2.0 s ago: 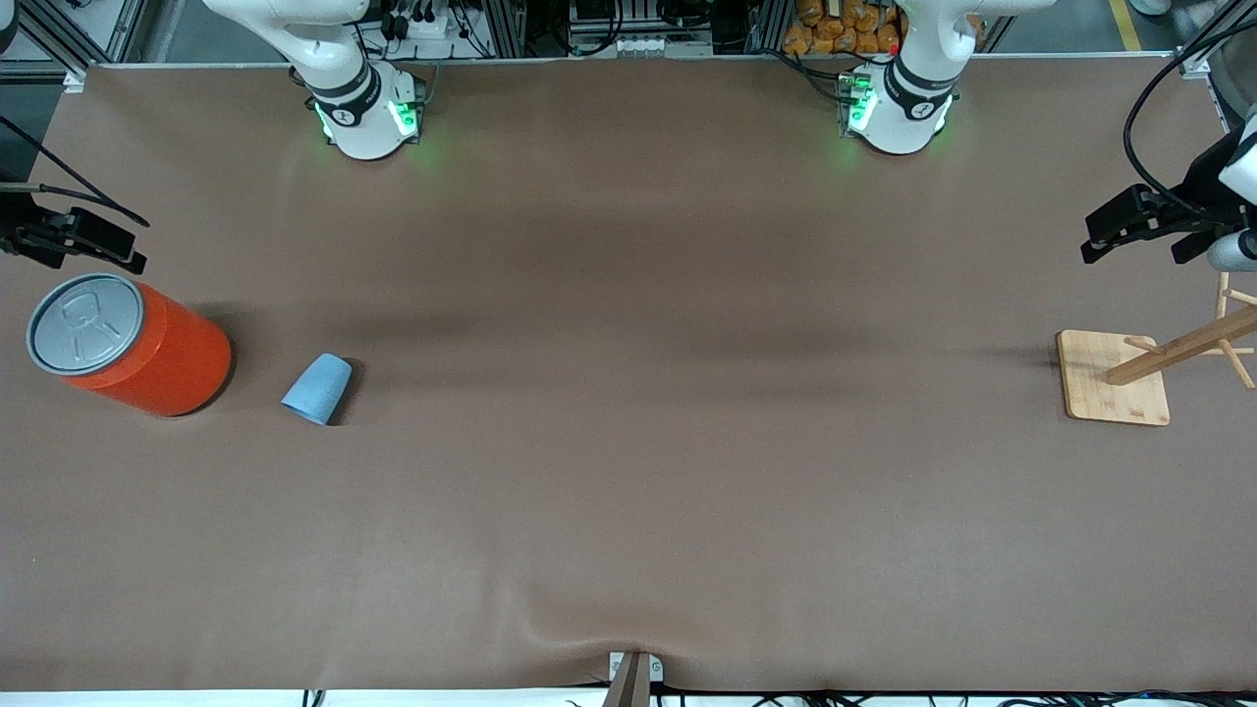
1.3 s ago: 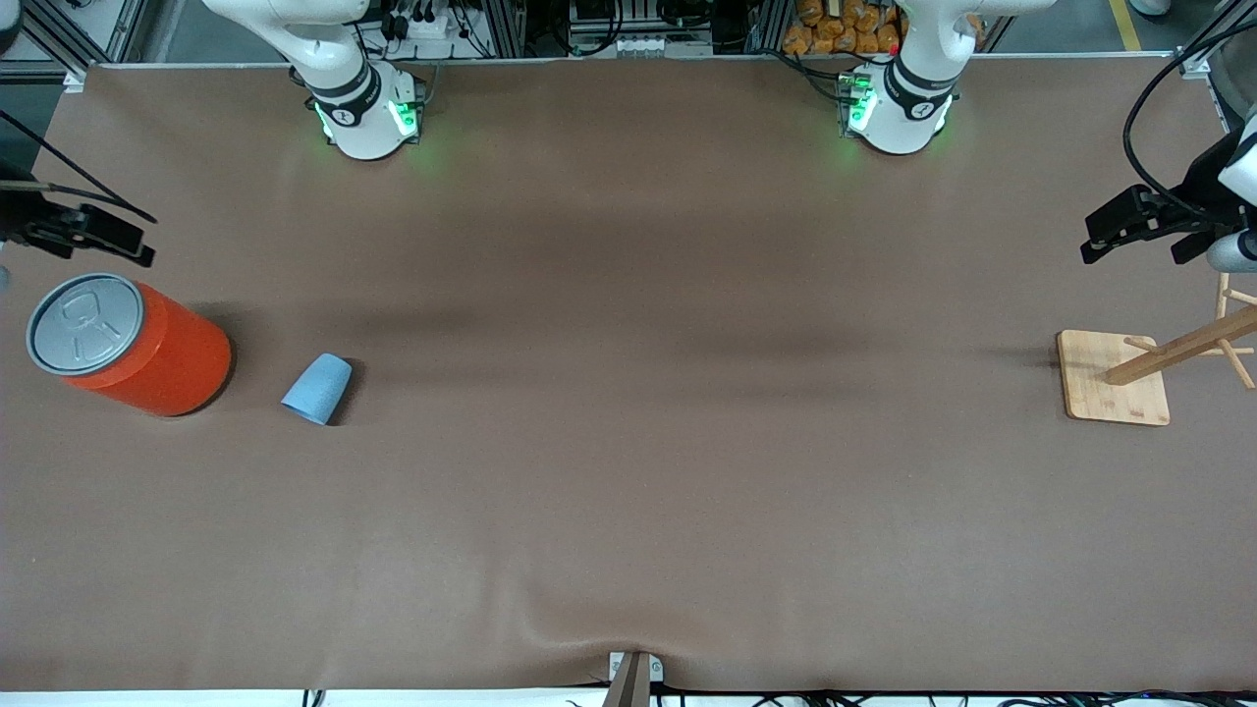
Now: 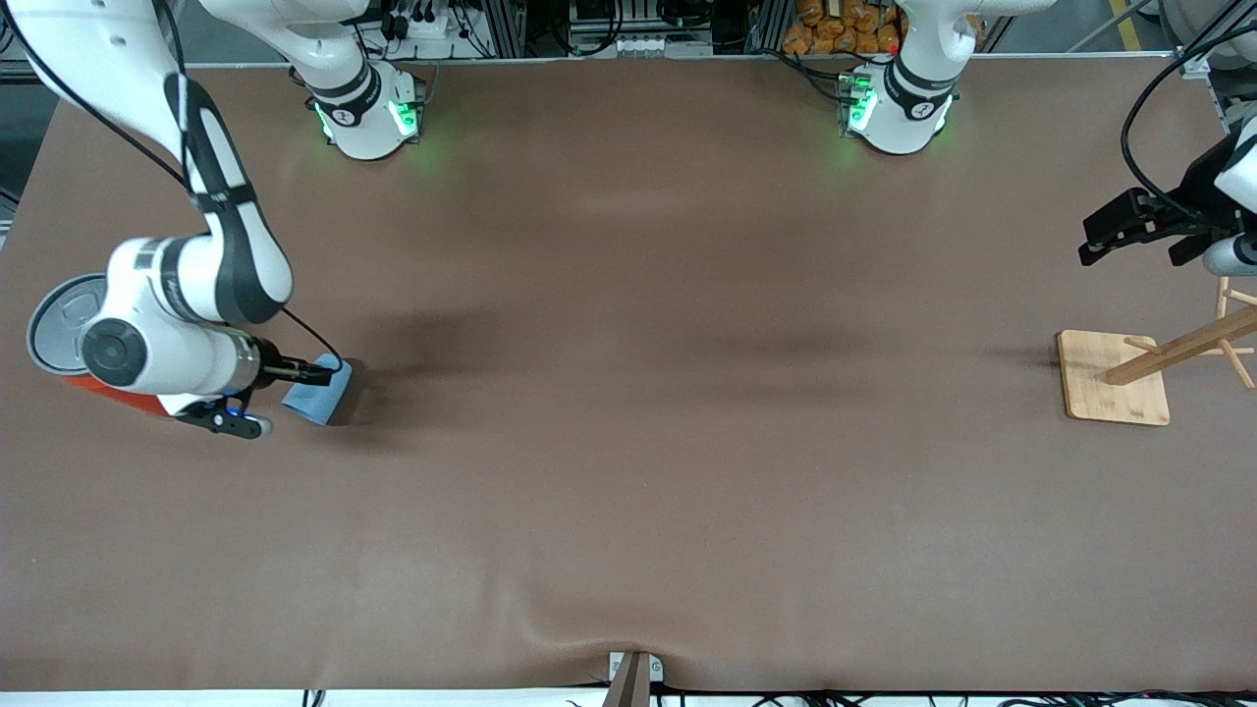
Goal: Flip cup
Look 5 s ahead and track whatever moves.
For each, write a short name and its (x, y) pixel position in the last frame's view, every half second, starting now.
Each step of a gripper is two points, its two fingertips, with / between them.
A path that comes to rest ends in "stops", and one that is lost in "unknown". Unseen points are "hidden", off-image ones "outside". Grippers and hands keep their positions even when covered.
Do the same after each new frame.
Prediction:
blue plastic cup: (318, 389) (318, 389) (320, 393) (316, 417) (313, 440) (337, 452) (369, 459) (495, 440) (583, 405) (620, 378) (632, 371)
robot's left gripper: (1084, 260)/(1167, 259) (1082, 262)/(1164, 261) (1082, 262)/(1164, 261) (1079, 262)/(1160, 261) (1078, 262)/(1159, 262) (1076, 265)/(1156, 264) (1075, 265)/(1156, 265) (1073, 268)/(1153, 267) (1069, 269)/(1149, 269) (1062, 273)/(1140, 273) (1060, 276)/(1137, 276)
robot's right gripper: (272, 360)/(323, 373) (288, 372)/(337, 385) (296, 379)/(344, 392) (296, 398)/(338, 403) (286, 435)/(330, 423) (289, 458)/(329, 430) (332, 470)/(366, 433) (468, 456)/(489, 413) (576, 426)/(584, 384) (627, 394)/(623, 356) (634, 388)/(624, 348)

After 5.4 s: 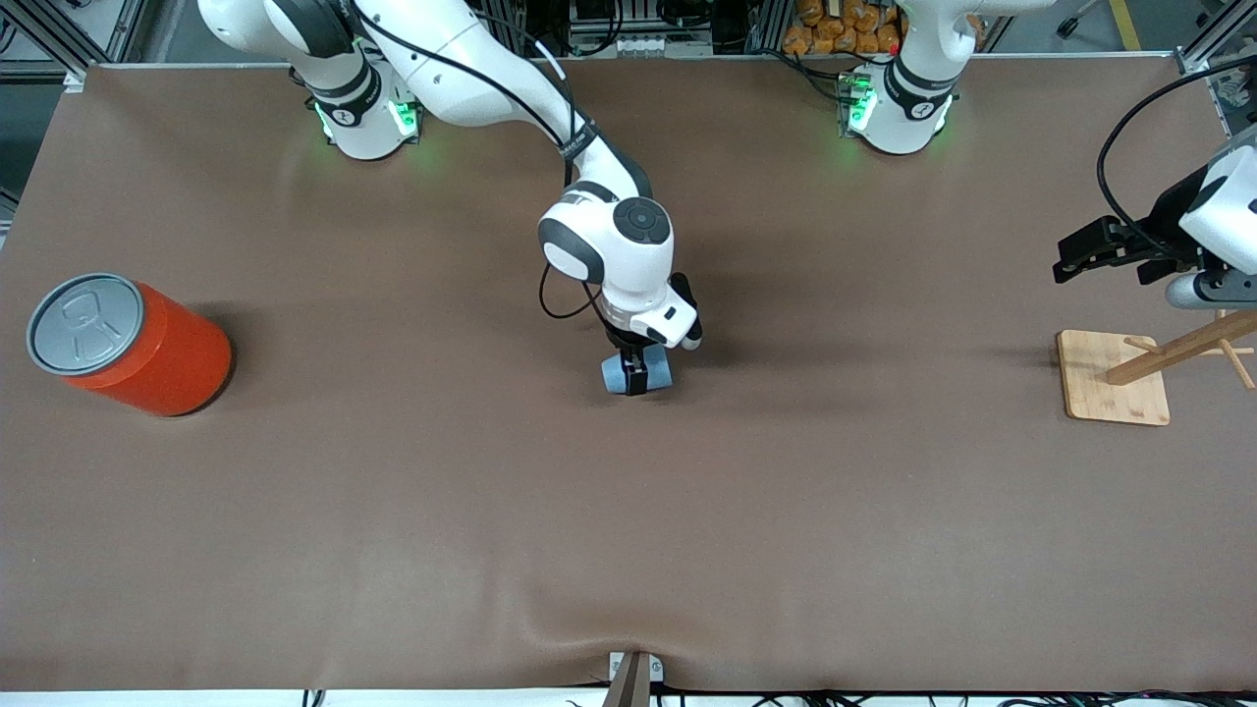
robot's left gripper: (1057, 277)/(1134, 277) (995, 279)/(1056, 286) (909, 328)/(944, 328) (813, 343)/(834, 341) (727, 348)/(747, 345) (693, 350)/(712, 348) (668, 352)/(686, 351) (656, 357)/(673, 356) (643, 360)/(659, 358) (639, 365)/(646, 365) (643, 371)/(644, 371)
robot's right gripper: (630, 392)/(620, 348) (589, 380)/(591, 328) (430, 421)/(463, 363) (282, 448)/(348, 404) (142, 403)/(216, 378) (75, 315)/(151, 301) (43, 269)/(117, 268) (28, 235)/(106, 243) (25, 232)/(104, 239) (13, 216)/(95, 223) (23, 224)/(106, 228)

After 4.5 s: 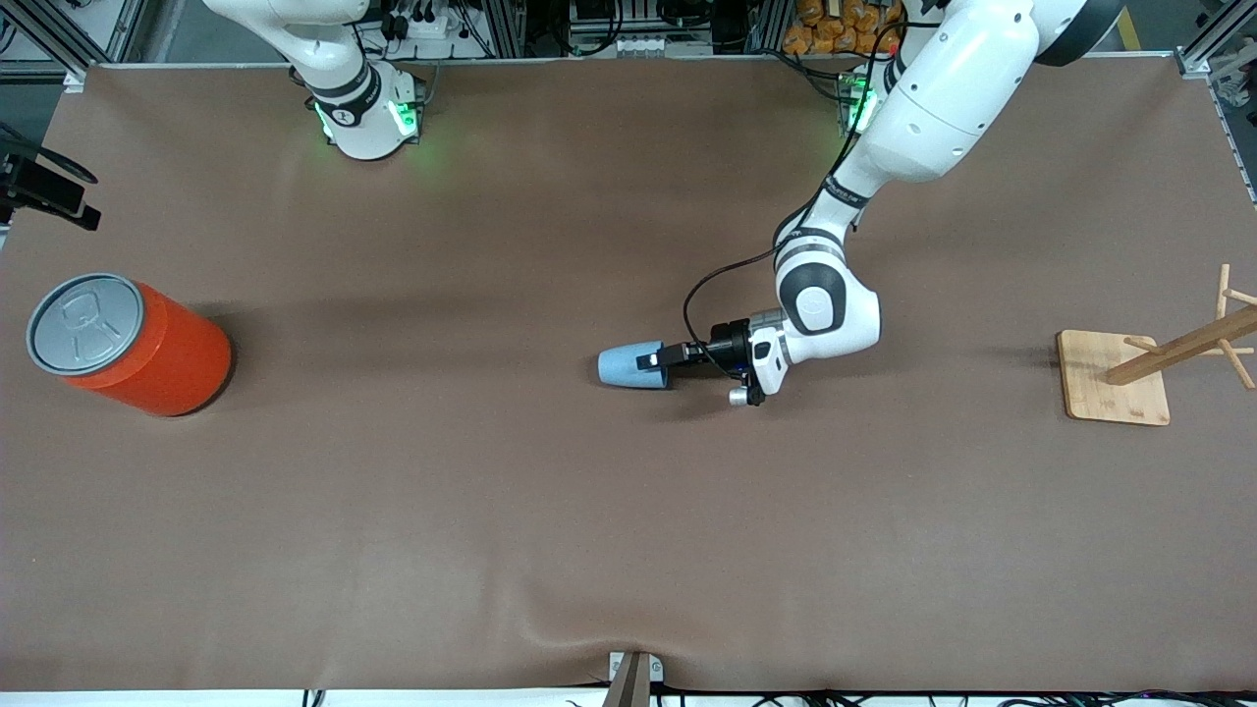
blue plastic cup: (634, 365) (645, 368) (741, 371) (837, 375) (925, 378) (955, 375) (938, 373) stops
robot's left gripper: (638, 364)/(646, 364) (643, 370)/(644, 370) (652, 381)/(653, 381) (785, 382)/(788, 382) (944, 372)/(947, 372) (939, 366)/(943, 367) (925, 375)/(929, 375) (900, 380)/(937, 383) (906, 378)/(966, 383) (943, 377)/(1011, 380) (985, 364)/(1060, 363)

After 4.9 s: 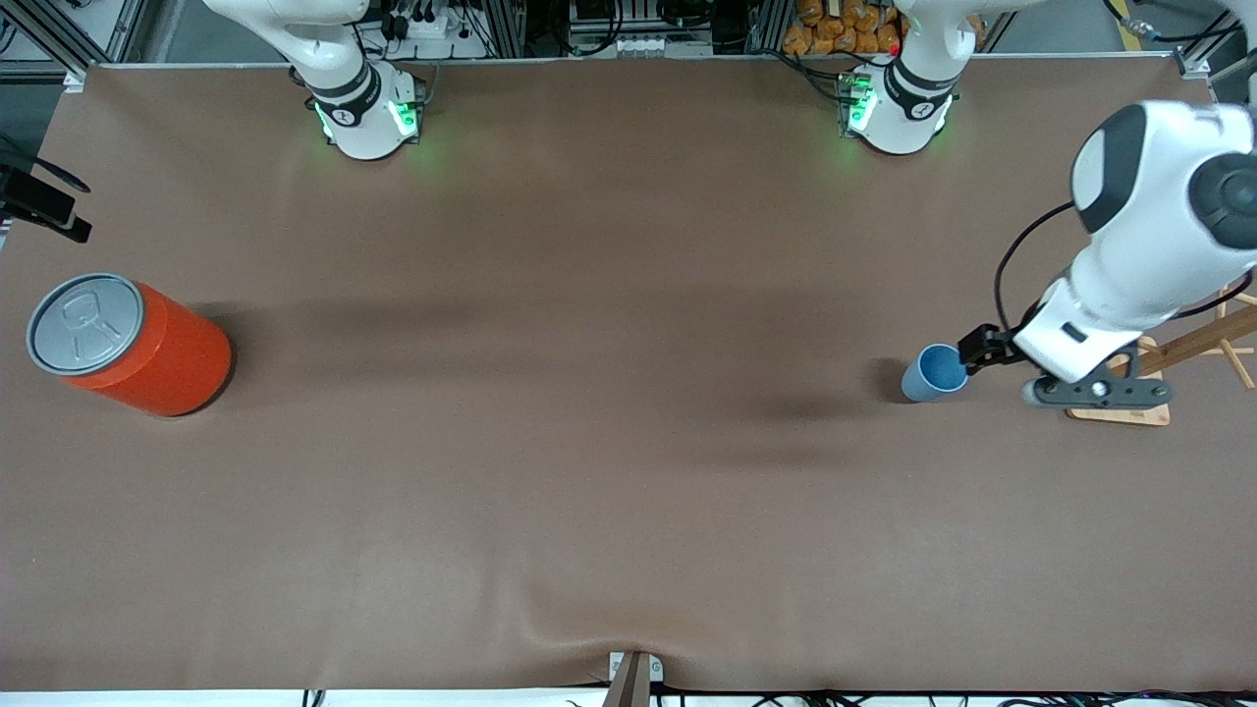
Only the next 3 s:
robot's left gripper: (973, 369)/(1046, 369) (1038, 333)/(1120, 329) (1118, 248)/(1208, 247) (1116, 229)/(1205, 228) stops

